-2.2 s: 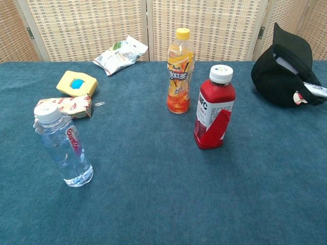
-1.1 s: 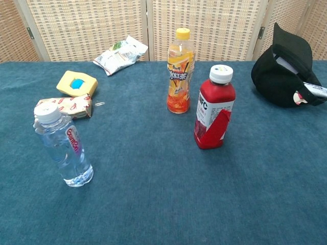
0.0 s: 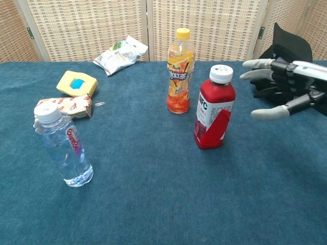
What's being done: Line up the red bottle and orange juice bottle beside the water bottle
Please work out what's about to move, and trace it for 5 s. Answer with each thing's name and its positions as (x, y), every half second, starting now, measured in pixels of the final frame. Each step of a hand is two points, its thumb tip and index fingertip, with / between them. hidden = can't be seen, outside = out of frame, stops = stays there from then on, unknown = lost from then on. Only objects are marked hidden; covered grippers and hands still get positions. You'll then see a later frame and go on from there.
red juice bottle with white cap: (214, 109) (213, 109) (210, 107) (197, 105) (161, 121) (140, 137) (135, 143) (136, 142) stops
five-fingered robot hand: (251, 114)/(243, 64) (214, 119)/(209, 74) (201, 116)/(198, 81) (187, 112)/(183, 82) (151, 132)/(146, 97) (130, 150)/(125, 112) (126, 158)/(119, 117) (156, 139)/(148, 85) (194, 114)/(189, 49) (221, 94)/(224, 39) (191, 89)/(200, 48)

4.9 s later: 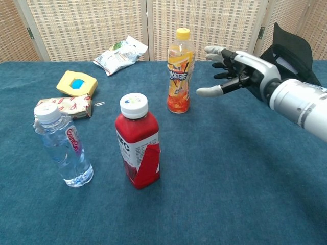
orange drink bottle with yellow cap: (180, 72) (180, 72) (179, 72) (185, 70) (208, 80) (218, 121) (212, 133) (214, 134) stops
five-fingered robot hand: (197, 92)/(205, 49) (178, 82)/(186, 50) (170, 74)/(174, 53) (177, 70)/(177, 53) (203, 84)/(197, 59) (215, 130)/(197, 99) (211, 144)/(190, 112) (212, 152)/(190, 112) (220, 151)/(196, 92) (266, 129)/(244, 66) outside

